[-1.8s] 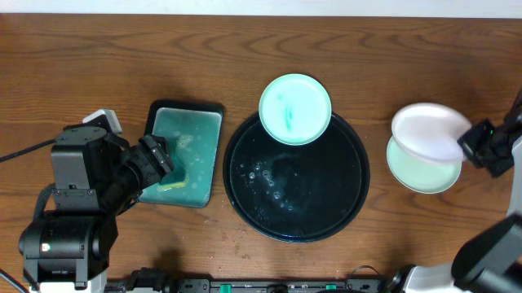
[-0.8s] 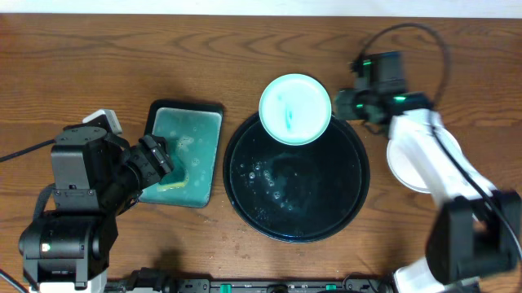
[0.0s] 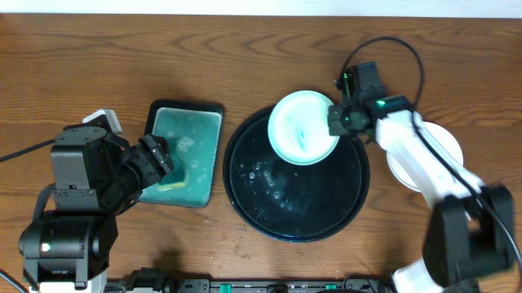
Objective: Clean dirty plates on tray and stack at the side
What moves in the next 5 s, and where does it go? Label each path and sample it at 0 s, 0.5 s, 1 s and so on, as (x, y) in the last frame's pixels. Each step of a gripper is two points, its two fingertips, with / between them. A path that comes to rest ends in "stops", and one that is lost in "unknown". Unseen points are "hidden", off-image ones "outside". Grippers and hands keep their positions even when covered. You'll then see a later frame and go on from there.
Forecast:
mint green plate: (303, 128) (306, 153) (307, 159) (307, 156) (307, 156) (307, 156) (305, 157) (293, 167) (285, 173) stops
green and yellow sponge: (171, 170) (171, 170) (171, 170) (172, 170) (173, 171) (176, 167) (179, 150) (234, 139) (267, 152) (267, 169) (279, 169)
robot's left gripper: (131, 157)/(164, 141) (131, 157)/(164, 141) (141, 167)/(173, 151) (159, 165)/(180, 156) (170, 170)/(171, 169) (171, 162)/(173, 162) (175, 154)/(177, 153) (236, 138)/(238, 138) (284, 170)/(286, 169) (254, 169)/(255, 169) (291, 177)/(292, 177)
robot's right gripper: (338, 122)/(338, 122) (338, 172)/(343, 174) (334, 130)/(347, 129) (339, 142)/(351, 141) (346, 142)/(366, 144) (347, 145)/(365, 146) (336, 159)/(341, 159) (320, 171)/(320, 171) stops

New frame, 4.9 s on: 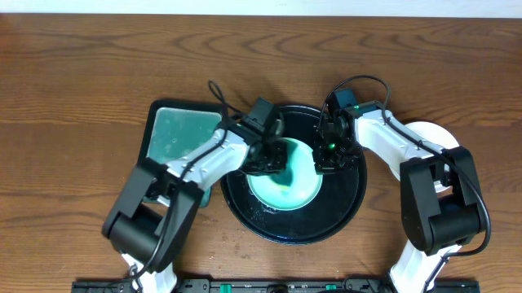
mint green plate: (285, 173) (285, 174) (285, 175) (285, 173) (285, 173) (285, 173) (283, 173) (280, 172) (237, 147) (184, 117) (165, 94)
green and yellow sponge: (281, 168) (269, 173) (268, 173) (284, 164) (303, 177) (262, 174) (217, 173) (172, 172) (162, 170) (160, 167) (160, 166)
robot's left gripper: (286, 171)/(287, 171) (284, 195)/(285, 195) (250, 164)/(252, 164) (289, 166)/(291, 166) (308, 185)/(309, 184) (253, 175)/(255, 175) (213, 151)/(215, 150) (154, 158)/(162, 155) (142, 160)/(168, 146) (125, 165)/(159, 146) (125, 165)/(159, 147)
robot's right gripper: (318, 172)/(318, 172) (319, 174)/(319, 174) (318, 174)/(318, 174) (319, 174)/(319, 174) (320, 175)/(320, 175) (319, 174)/(319, 174) (315, 174)/(315, 174) (313, 165)/(313, 165) (306, 119)/(306, 119) (210, 86)/(210, 86) (201, 74)/(201, 74)

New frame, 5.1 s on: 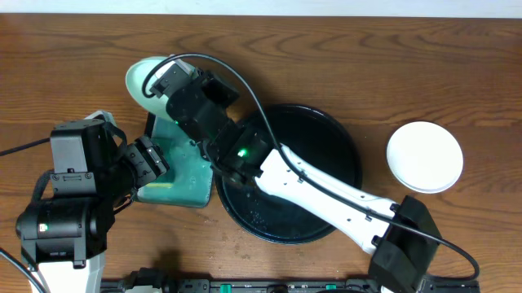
mint green plate: (163, 90) (165, 82) (166, 81) (167, 81) (204, 95) (404, 85) (412, 113) (421, 141) (426, 157) stops
robot's right gripper: (200, 70)/(200, 70) (199, 68)/(199, 68) (200, 68)/(200, 68) (204, 72)/(204, 72) (246, 80)/(246, 80) (446, 107)/(446, 107) (453, 164)/(463, 176) (388, 106)/(418, 117) (334, 158)/(370, 147) (363, 185)/(411, 161) (358, 181)/(402, 169)

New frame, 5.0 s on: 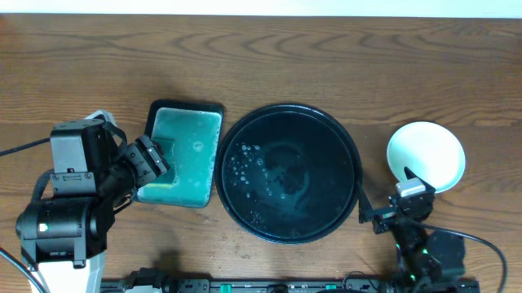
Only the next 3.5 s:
robot's left gripper: (125, 165)/(159, 147) (125, 165)/(159, 147) (125, 166)/(159, 147) (120, 155)/(154, 143) (135, 163)/(166, 158) (147, 169)/(177, 164) stops

